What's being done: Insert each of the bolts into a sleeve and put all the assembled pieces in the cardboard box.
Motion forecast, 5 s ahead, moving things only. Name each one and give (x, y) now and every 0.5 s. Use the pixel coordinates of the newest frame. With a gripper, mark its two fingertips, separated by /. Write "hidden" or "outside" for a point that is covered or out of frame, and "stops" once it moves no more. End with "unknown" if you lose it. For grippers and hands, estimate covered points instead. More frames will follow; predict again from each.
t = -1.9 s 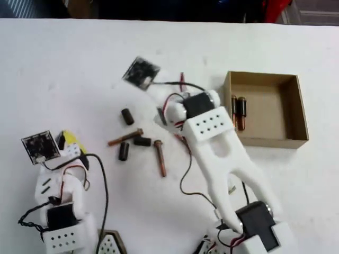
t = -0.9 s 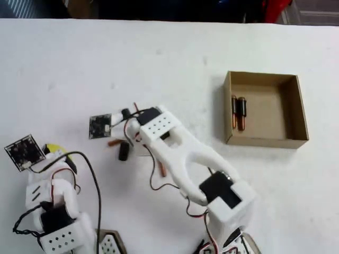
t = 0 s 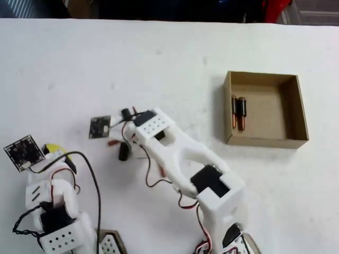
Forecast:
left gripper: (45, 144)/(48, 144) (45, 144)/(48, 144) (45, 144)/(48, 144) (55, 140)/(58, 139) (68, 144)/(71, 143) (78, 146)/(81, 145) (89, 148)/(92, 148) (99, 145)/(104, 146) (117, 139)/(127, 142) (142, 140)/(161, 145) (152, 144)/(175, 148)
right gripper: (141, 148)/(141, 136) (142, 147)/(142, 137) (147, 141)/(147, 131) (176, 131)/(182, 123) (201, 131)/(210, 125) (210, 134)/(219, 132) (214, 140)/(223, 138) (215, 143)/(225, 141) stops

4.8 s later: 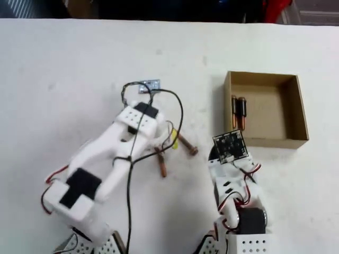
black sleeve: hidden hidden hidden hidden hidden hidden hidden hidden hidden (195, 145) (178, 139)
copper-coloured bolt: (160, 158) (160, 158) (160, 158) (160, 158) (160, 158) (159, 158) (155, 159) (149, 155) (143, 144) (133, 134) (114, 129)
left gripper: (153, 144)/(175, 148) (152, 145)/(174, 147) (152, 146)/(173, 145) (154, 148)/(171, 148) (155, 148)/(172, 149) (155, 149)/(162, 149) (152, 150)/(159, 151) (148, 146)/(155, 148) (142, 135)/(149, 137) (133, 125)/(140, 128) (112, 118)/(119, 120)
right gripper: (215, 144)/(224, 142) (215, 144)/(224, 142) (215, 144)/(224, 142) (215, 144)/(224, 142) (215, 144)/(224, 142) (215, 144)/(224, 142) (215, 144)/(224, 142) (211, 145)/(220, 142) (201, 147)/(211, 142) (189, 147)/(200, 141) (173, 140)/(183, 133)

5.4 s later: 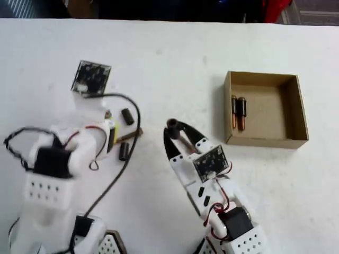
copper-coloured bolt: (108, 124) (102, 107) (121, 99) (140, 94) (164, 101) (172, 97) (172, 99) (170, 105) (169, 111) (170, 114) (170, 120)
left gripper: (105, 115)/(112, 117) (97, 99)/(107, 101) (116, 92)/(127, 93) (135, 88)/(148, 88) (157, 94)/(172, 96) (165, 90)/(179, 93) (165, 92)/(179, 95) (164, 98)/(177, 100) (163, 105)/(176, 107) (163, 108)/(188, 113) (163, 112)/(189, 118)

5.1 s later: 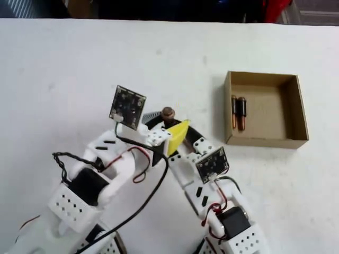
black sleeve: (170, 126) (170, 126) (171, 127) (172, 129) (175, 129) (191, 124) (209, 122) (226, 124) hidden hidden hidden
copper-coloured bolt: (169, 121) (169, 121) (170, 124) (171, 127) (175, 128) (192, 122) (209, 121) (228, 121) (237, 110) hidden hidden
left gripper: (163, 113)/(189, 120) (163, 114)/(189, 121) (157, 103)/(181, 109) (151, 93)/(174, 98) (140, 87)/(159, 91) (104, 99)/(113, 101) (78, 112)/(81, 113) (79, 125)/(82, 125) (88, 140)/(91, 139) (88, 143)/(91, 143) (88, 144)/(91, 144)
right gripper: (163, 125)/(176, 120) (163, 125)/(176, 120) (164, 126)/(177, 121) (164, 127)/(178, 121) (168, 126)/(182, 121) (184, 120)/(198, 116) (201, 117)/(215, 115) (220, 115)/(235, 114) (231, 105)/(244, 103) (245, 101)/(257, 99) (247, 105)/(258, 103)

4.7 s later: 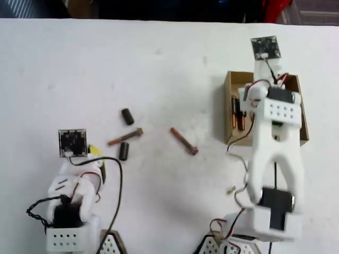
left gripper: (88, 144)/(91, 144) (88, 144)/(91, 144) (88, 144)/(91, 144) (88, 144)/(91, 144) (74, 151)/(77, 151) (60, 161)/(63, 160) (53, 167)/(57, 167) (51, 168)/(55, 167) (48, 169)/(51, 168) stops
right gripper: (248, 102)/(260, 100) (247, 107)/(257, 105) (245, 111)/(256, 109) (241, 106)/(256, 102) (199, 106)/(213, 100) (157, 115)/(170, 107) (133, 128)/(146, 122) (124, 137)/(138, 134) (117, 147)/(131, 144) (118, 152)/(132, 150) (117, 154)/(129, 151)

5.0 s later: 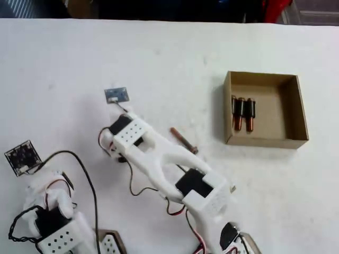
black sleeve: (123, 154) (135, 153) (157, 150) (159, 151) (160, 151) (165, 137) (172, 123) (187, 125) (203, 130) (212, 136) (210, 142)
left gripper: (48, 169)/(51, 168) (48, 169)/(51, 168) (48, 169)/(51, 168) (48, 169)/(51, 168) (48, 169)/(51, 168) (48, 169)/(51, 168) (52, 167)/(55, 166) (60, 163)/(63, 164) (70, 159)/(72, 160) (75, 155)/(77, 158) (75, 154)/(77, 156)
right gripper: (117, 154)/(129, 151) (128, 154)/(139, 150) (152, 152)/(162, 147) (154, 153)/(163, 147) (155, 154)/(164, 148) (160, 141)/(169, 134) (164, 126)/(175, 118) (179, 126)/(192, 119) (195, 130)/(210, 123) (204, 134)/(220, 129) (202, 140)/(217, 135)

